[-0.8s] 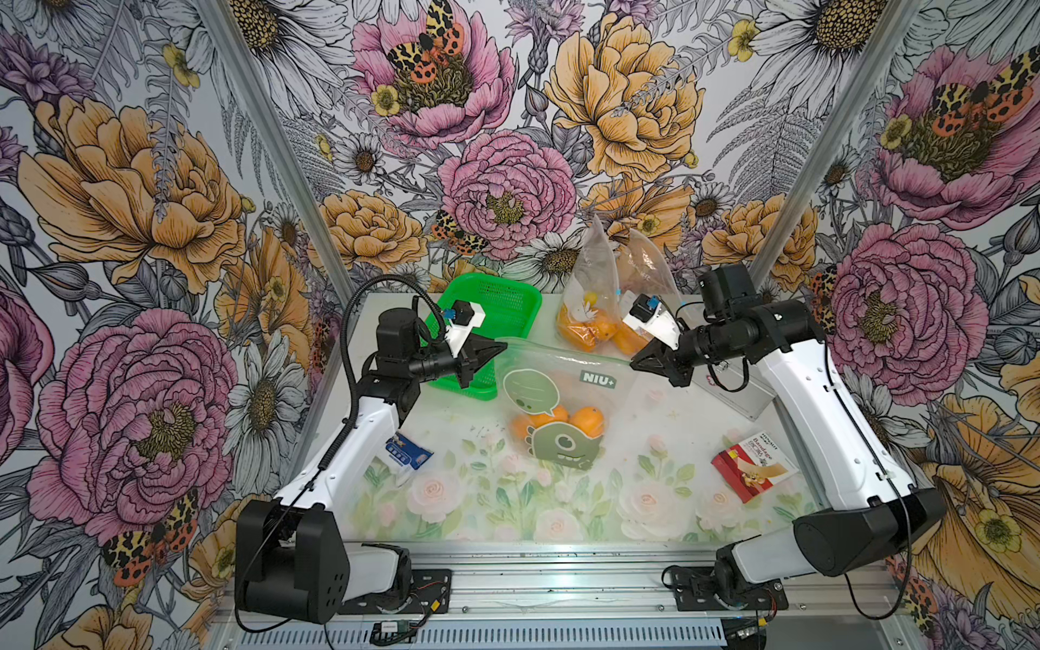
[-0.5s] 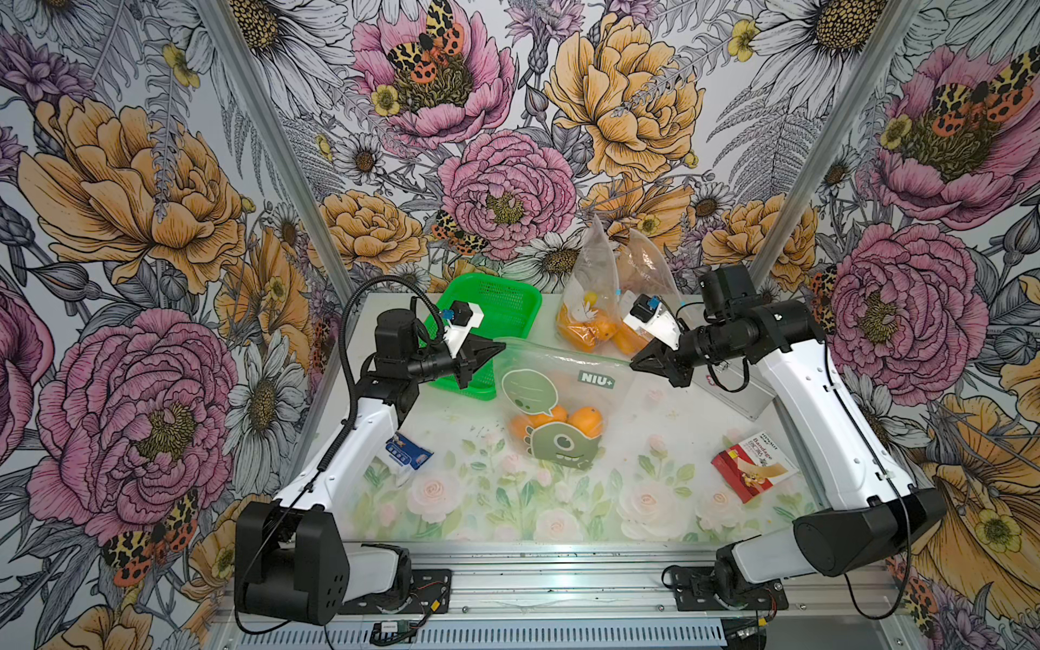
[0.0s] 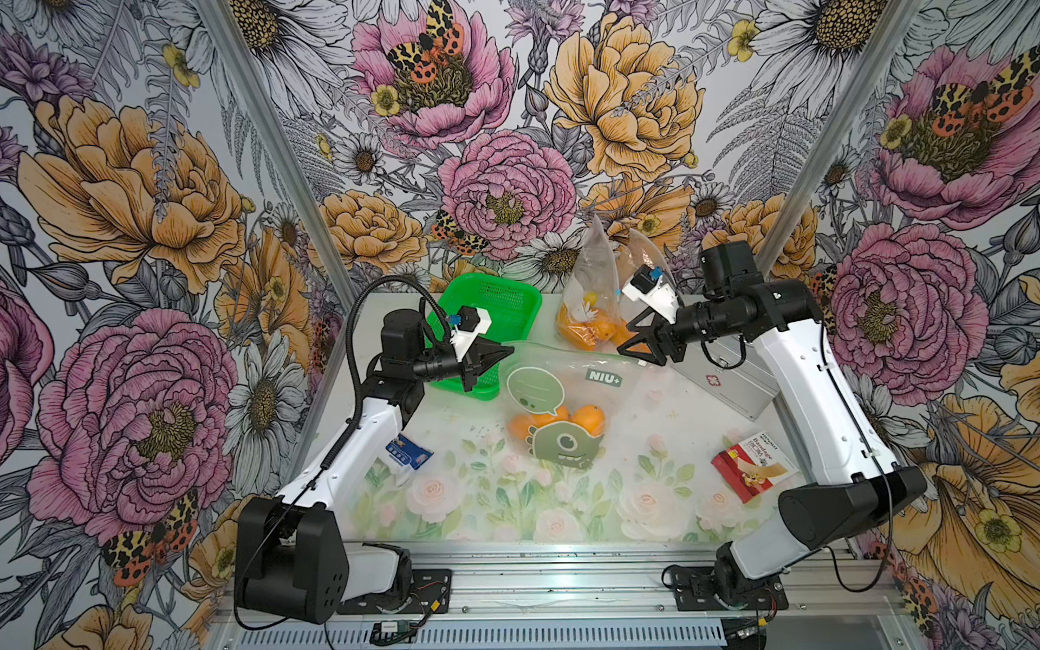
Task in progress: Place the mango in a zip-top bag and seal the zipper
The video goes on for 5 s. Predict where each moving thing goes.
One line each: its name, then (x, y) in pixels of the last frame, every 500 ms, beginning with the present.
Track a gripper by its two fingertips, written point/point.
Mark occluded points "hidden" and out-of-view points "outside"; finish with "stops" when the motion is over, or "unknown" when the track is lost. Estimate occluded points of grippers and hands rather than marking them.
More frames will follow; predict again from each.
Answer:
green-printed zip-top bag with orange fruit: (564, 400) (567, 400) (572, 385) (578, 370) (571, 351) (560, 335) stops
robot's left gripper: (513, 349)/(513, 350) (517, 351)/(517, 352) (517, 349)/(518, 350) (489, 316)/(517, 346) (458, 313)/(496, 326) (455, 321)/(493, 329) (453, 324)/(492, 332) (449, 330)/(488, 337) (420, 353)/(463, 355) (375, 397)/(422, 384) (372, 408)/(417, 397)
robot's right gripper: (619, 351)/(628, 330) (582, 364)/(589, 342) (579, 354)/(579, 354) (584, 340)/(584, 340) (589, 319)/(590, 318) (563, 296)/(563, 296) (542, 293)/(559, 291) (556, 286)/(596, 278) (632, 344)/(680, 338) (686, 407)/(737, 414) (701, 397)/(748, 410)

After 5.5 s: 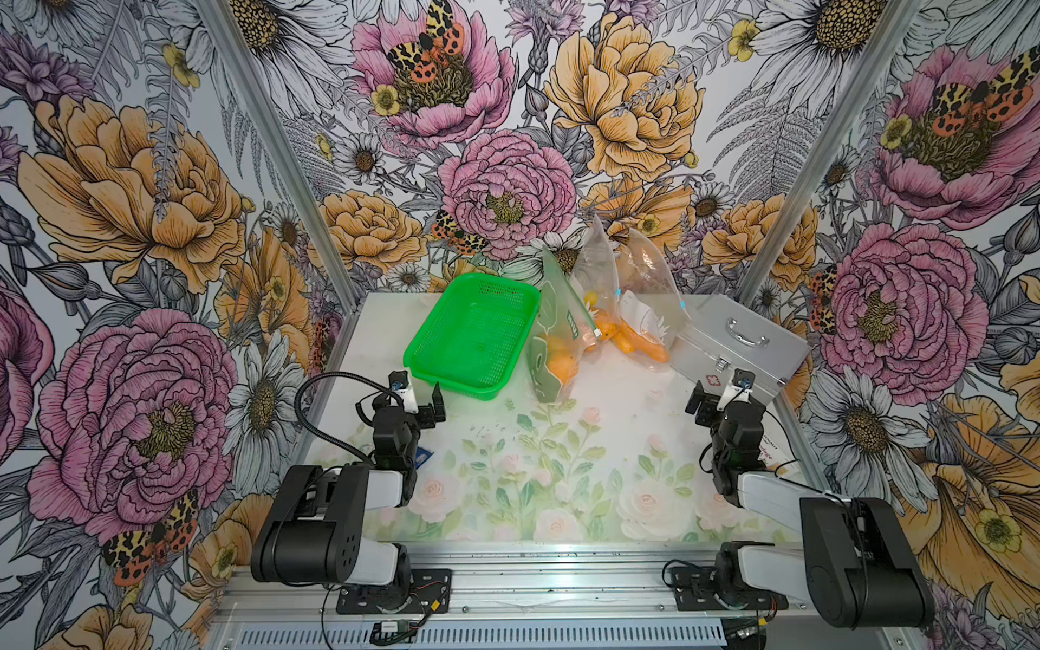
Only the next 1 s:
robot's right gripper: (700, 384)/(742, 395) (681, 381)/(721, 386) (678, 376)/(719, 381)

